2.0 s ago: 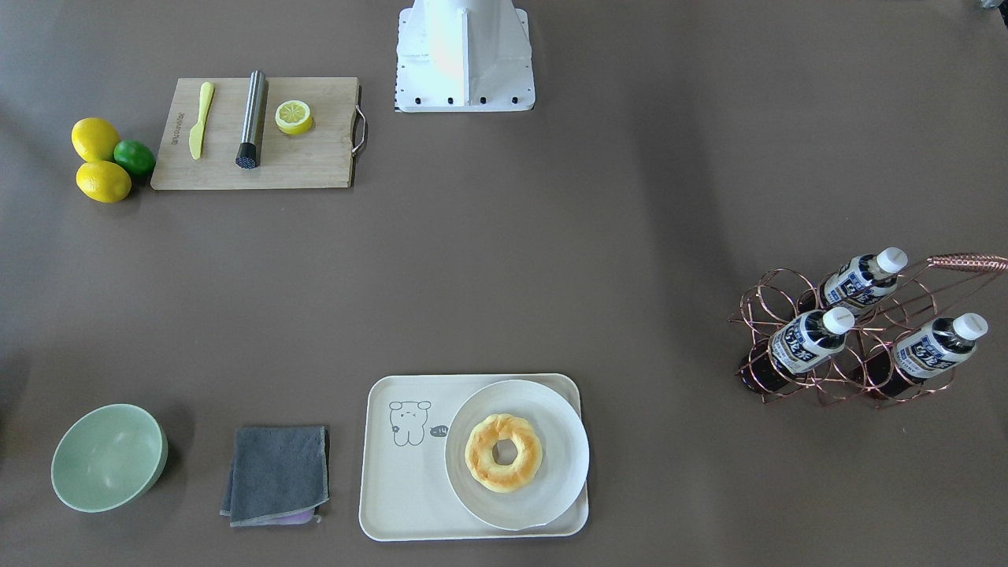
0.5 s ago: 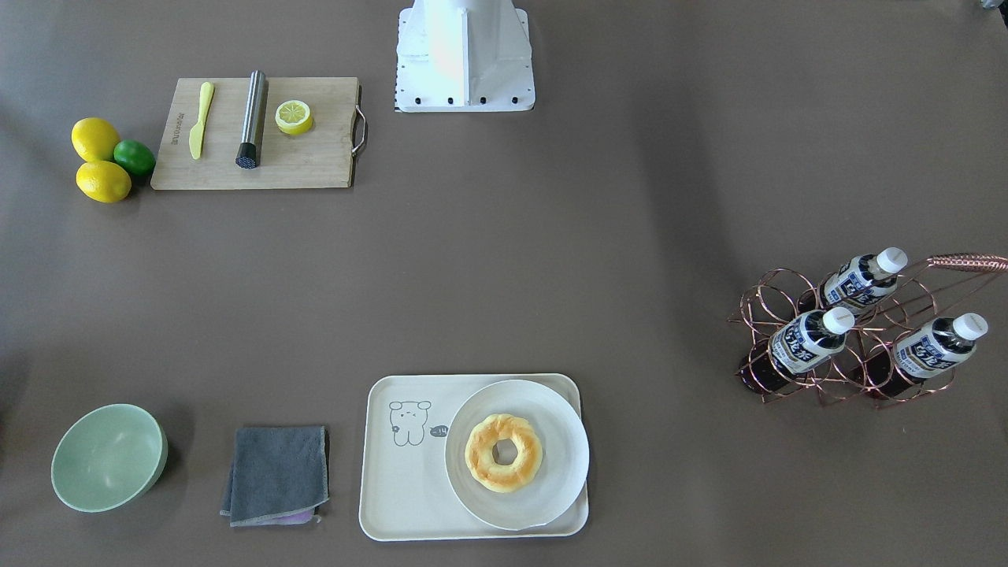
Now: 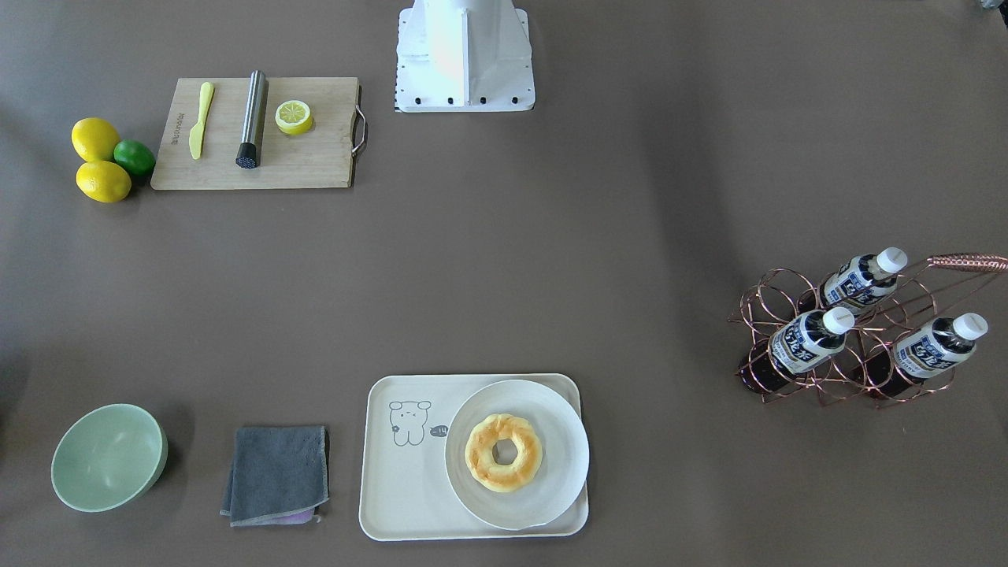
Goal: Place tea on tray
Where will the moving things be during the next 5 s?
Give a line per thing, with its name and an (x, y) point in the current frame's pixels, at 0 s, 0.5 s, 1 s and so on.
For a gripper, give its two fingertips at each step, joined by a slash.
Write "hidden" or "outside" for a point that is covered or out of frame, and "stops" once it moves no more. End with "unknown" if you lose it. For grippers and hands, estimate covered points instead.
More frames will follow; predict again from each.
tea bottle with white cap: (846, 288) (846, 288) (846, 288) (846, 288) (846, 288) (846, 288) (846, 288) (846, 288) (846, 288) (847, 287) (888, 258)
robot's left gripper: outside outside outside outside (996, 181)/(939, 168) (941, 229)/(880, 217) (938, 256)/(878, 248) (927, 262)/(870, 253) (912, 262)/(870, 256) (900, 261)/(877, 258) (951, 244)/(926, 239)

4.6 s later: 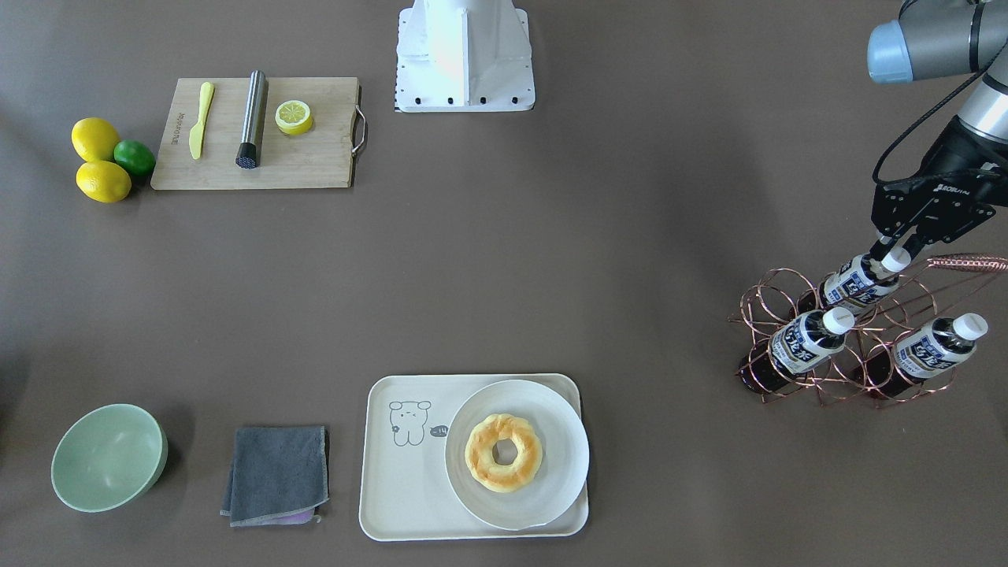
tea bottle with white cap: (847, 287) (897, 252) (929, 218) (810, 193) (692, 168) (581, 178) (503, 188) (490, 194) (478, 199) (469, 203) (468, 201)
robot's left gripper: (901, 260)/(878, 257) (973, 233)/(946, 229) outside/(993, 156) (897, 106)/(870, 102) (746, 119)/(720, 115) (600, 125)/(575, 124) (513, 149)/(489, 148) (492, 158)/(469, 158) (489, 164)/(467, 164) (487, 165)/(465, 164) (497, 148)/(438, 144)

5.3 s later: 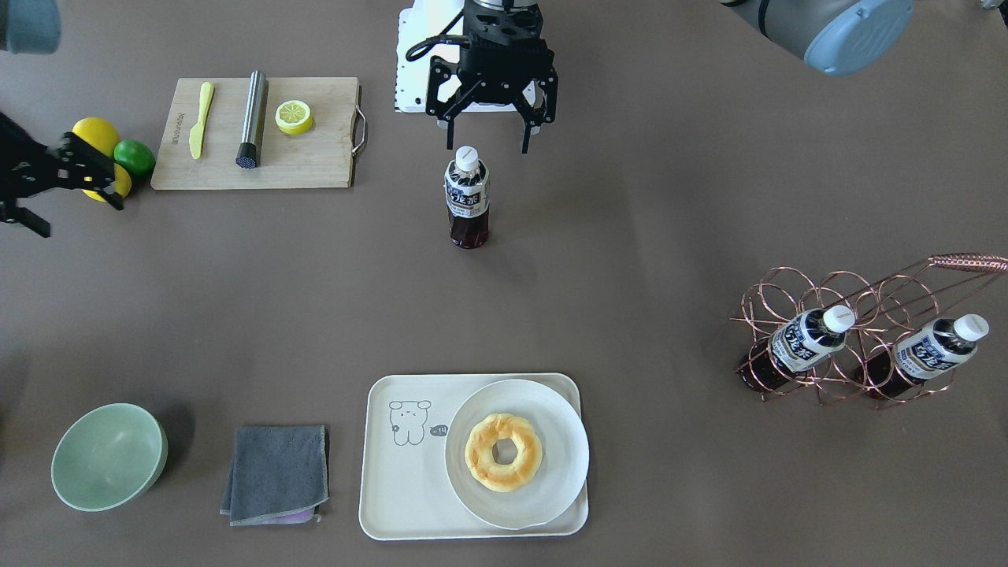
tea bottle with white cap: (468, 200) (468, 200) (468, 200) (468, 200) (468, 200) (468, 200) (468, 200) (468, 200) (460, 218) (443, 267) (413, 357)
robot's left gripper: (522, 151)/(455, 147) (654, 181)/(584, 177) (812, 177)/(740, 169) (898, 156)/(824, 148) (924, 144)/(848, 136) (931, 144)/(856, 138) (931, 144)/(857, 138) (932, 147)/(857, 140) (930, 143)/(856, 136) (928, 105)/(856, 96) (932, 75)/(861, 65)
robot's right gripper: (114, 206)/(45, 232) (343, 176)/(279, 195) (452, 130)/(385, 145) (483, 133)/(421, 144) (494, 140)/(438, 148) (491, 152)/(442, 159) (490, 157)/(447, 164) (484, 163)/(452, 167) (480, 166)/(457, 170) (442, 233)/(415, 237) (397, 367)/(367, 370)

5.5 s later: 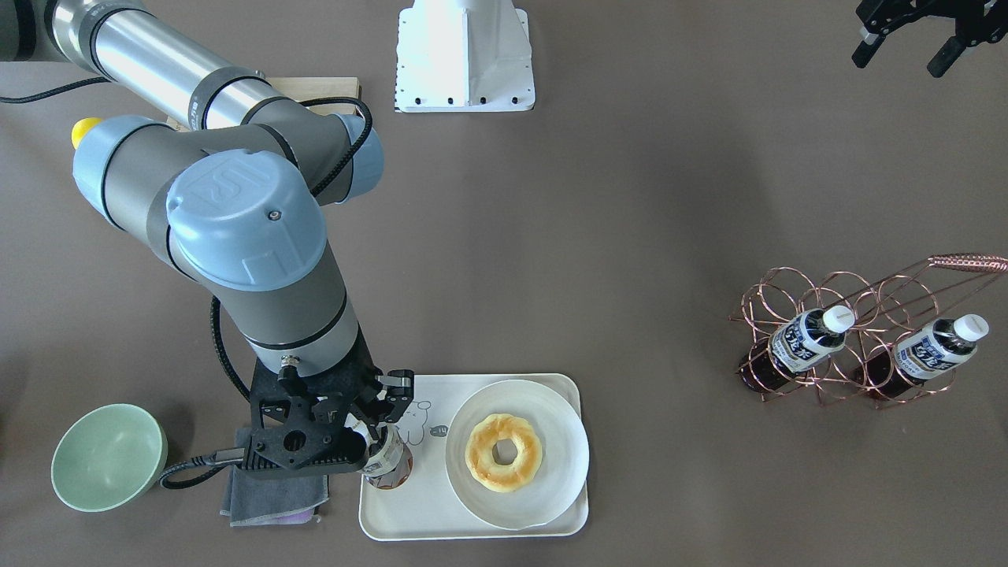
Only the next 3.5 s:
robot's left gripper: (931, 73)/(861, 64) (928, 75)/(858, 65) (928, 74)/(857, 65) (927, 75)/(857, 65) (937, 110)/(870, 107) (992, 140)/(922, 137) outside/(992, 134) outside
robot's right gripper: (375, 432)/(345, 435) (384, 435)/(355, 438) (391, 433)/(362, 436) (411, 428)/(352, 434) (353, 396)/(266, 408) (181, 308)/(94, 324) (53, 239)/outside outside

